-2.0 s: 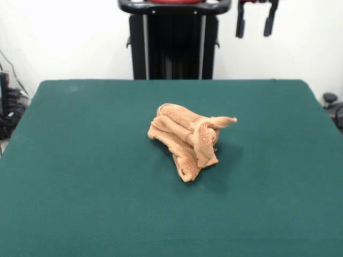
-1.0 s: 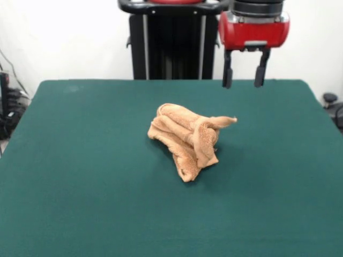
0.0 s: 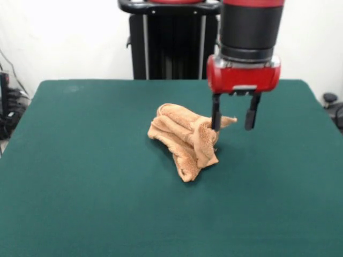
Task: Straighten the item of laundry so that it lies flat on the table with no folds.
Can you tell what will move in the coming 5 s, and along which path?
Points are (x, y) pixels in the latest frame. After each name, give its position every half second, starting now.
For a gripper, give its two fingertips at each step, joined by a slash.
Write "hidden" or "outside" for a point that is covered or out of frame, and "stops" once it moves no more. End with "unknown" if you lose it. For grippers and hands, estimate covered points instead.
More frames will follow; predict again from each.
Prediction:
gripper: (249, 127)/(224, 128) (221, 145)/(195, 145) (185, 169)/(161, 168) (173, 175)/(150, 173) (192, 163)/(169, 162) (216, 146)/(193, 147) (215, 151)/(192, 151) (209, 172)/(186, 172) (230, 185)/(209, 185) (250, 179)/(230, 180) (253, 168)/(232, 169)

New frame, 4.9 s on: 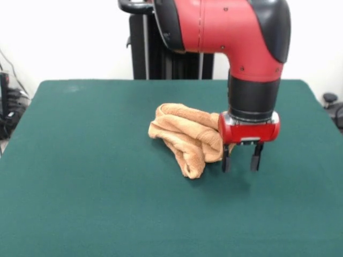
gripper: (253, 171)/(232, 171) (262, 142)/(239, 142) (266, 134)/(243, 134) (230, 160)/(208, 158) (216, 175)/(195, 173) (216, 172)/(195, 170) (217, 156)/(196, 154) (211, 154)/(191, 152) (211, 167)/(191, 165) (213, 164)/(192, 162) (218, 152)/(199, 150)

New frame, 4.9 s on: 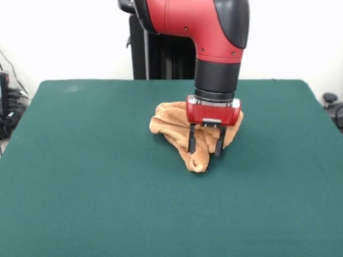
orange towel: (197, 131) (197, 123) (197, 117) (199, 110) (199, 111) (199, 111) (199, 111) (199, 111) (197, 111) (192, 110) (189, 111)
gripper: (217, 154)/(197, 152) (226, 145)/(207, 144) (233, 135)/(214, 134) (239, 117)/(219, 116) (257, 93)/(237, 94) (268, 90)/(248, 91) (253, 101)/(233, 101) (248, 108)/(230, 107) (244, 117)/(227, 116) (242, 119)/(225, 118) (243, 119)/(226, 118)

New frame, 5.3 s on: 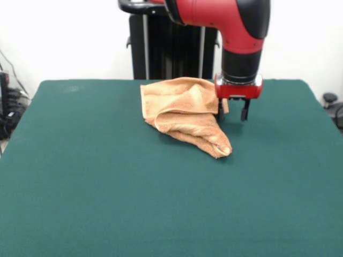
gripper: (243, 119)/(226, 118) (242, 119)/(224, 118) (222, 119)/(204, 117) (210, 121)/(192, 120) (192, 126)/(173, 124) (180, 127)/(161, 125) (181, 126)/(162, 124) (166, 126)/(148, 124) (150, 125)/(132, 122) (158, 126)/(140, 124) (160, 126)/(142, 125)

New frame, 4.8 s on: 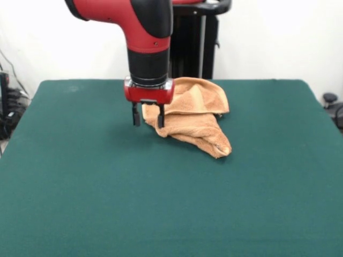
orange towel: (189, 112) (189, 112) (189, 112) (190, 112) (190, 112) (190, 112) (191, 112) (191, 112) (194, 112) (197, 112) (199, 111)
gripper: (159, 126)/(142, 125) (159, 127)/(142, 126) (165, 128)/(147, 127) (171, 130)/(153, 128) (174, 131)/(156, 129) (175, 130)/(157, 129) (171, 130)/(171, 130) (171, 130)/(171, 130) (188, 128)/(188, 128) (217, 128)/(217, 128) (230, 128)/(230, 128)

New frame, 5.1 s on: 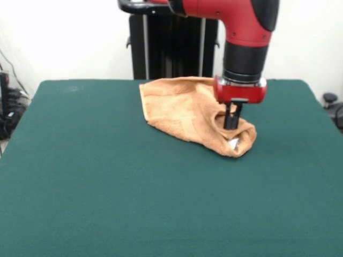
orange towel: (200, 111) (203, 111) (208, 111) (208, 111) (208, 111) (207, 111) (206, 111) (206, 111) (209, 111) stops
gripper: (233, 128)/(233, 128) (257, 128)/(257, 128) (281, 126)/(281, 126) (280, 126)/(280, 126) (284, 127)/(274, 126) (287, 128)/(269, 125) (289, 125)/(271, 122) (297, 107)/(277, 104) (317, 93)/(293, 90) (308, 88)/(283, 86) (257, 101)/(234, 97)

